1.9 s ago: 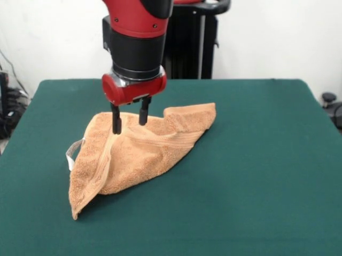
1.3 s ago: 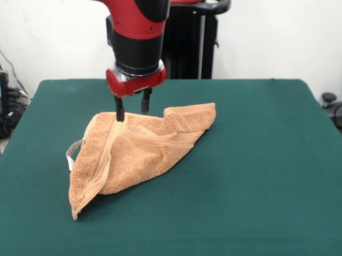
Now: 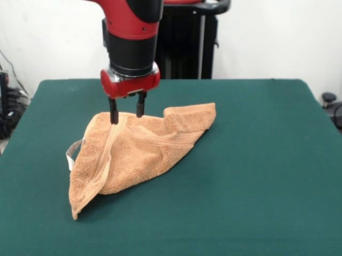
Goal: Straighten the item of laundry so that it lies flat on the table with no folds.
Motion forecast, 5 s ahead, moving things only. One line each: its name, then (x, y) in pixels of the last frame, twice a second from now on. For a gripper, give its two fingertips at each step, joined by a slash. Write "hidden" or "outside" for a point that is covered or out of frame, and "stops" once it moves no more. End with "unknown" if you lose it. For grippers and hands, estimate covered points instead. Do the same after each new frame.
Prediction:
gripper: (139, 117)/(121, 122) (139, 121)/(121, 126) (137, 126)/(117, 127) (139, 126)/(120, 127) (143, 131)/(124, 132) (147, 136)/(129, 137) (148, 137)/(130, 138) (148, 137)/(130, 138) (145, 136)/(134, 137) (139, 136)/(139, 136) (141, 134)/(141, 134)

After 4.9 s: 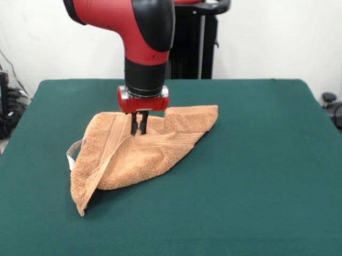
orange towel: (136, 149) (138, 149) (141, 151) (144, 153) (144, 154) (144, 154) (144, 155) (145, 155) (146, 156) stops
gripper: (141, 134)/(141, 134) (147, 133)/(147, 133) (162, 137)/(162, 137) (171, 148)/(171, 148) (171, 148)/(171, 148) (171, 148)/(171, 148) (171, 149)/(171, 149) (172, 149)/(172, 149) (179, 148)/(179, 148) (189, 149)/(189, 149) (191, 158)/(191, 158)

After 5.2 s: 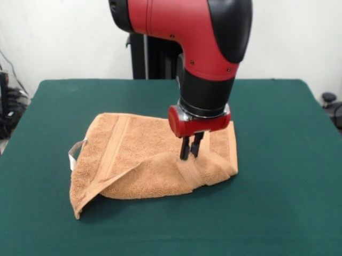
orange towel: (148, 158) (149, 158) (150, 159) (154, 162) (160, 167) (161, 168) (161, 169) (161, 169) (168, 175) stops
gripper: (192, 160)/(192, 160) (193, 164)/(193, 164) (199, 167)/(199, 167) (222, 177)/(222, 177) (229, 180)/(229, 180) (237, 181)/(218, 185) (236, 182)/(217, 187) (236, 181)/(217, 186) (245, 125)/(225, 130) (256, 80)/(234, 86) (250, 77)/(228, 82)

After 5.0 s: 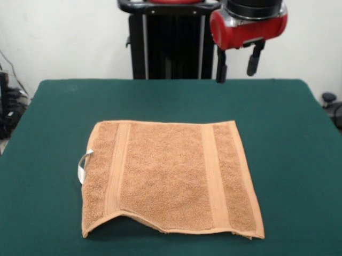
gripper: (252, 76)/(230, 81) (241, 91)/(219, 96) (214, 112)/(191, 116) (210, 120)/(188, 123) (210, 131)/(187, 135) (207, 142)/(184, 146) (185, 143)/(161, 146) (171, 143)/(146, 145) (160, 143)/(135, 145) (158, 145)/(133, 147) (159, 161)/(132, 163)

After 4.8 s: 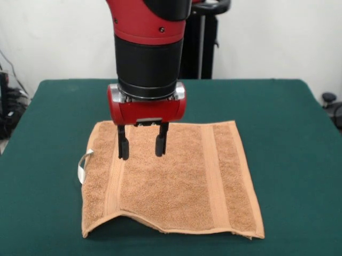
gripper: (159, 157)/(133, 159) (159, 165)/(132, 167) (159, 165)/(132, 167) (160, 163)/(133, 166) (159, 165)/(131, 168) (158, 168)/(130, 171) (158, 168)/(130, 171) (148, 169)/(119, 171) (146, 174)/(116, 175) (146, 174)/(116, 175) (149, 171)/(118, 173)

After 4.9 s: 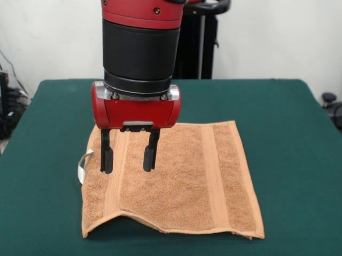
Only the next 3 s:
gripper: (147, 172)/(117, 173) (151, 170)/(121, 172) (150, 168)/(119, 170) (150, 165)/(119, 166) (150, 165)/(120, 166) (143, 170)/(113, 171) (143, 172)/(113, 172)

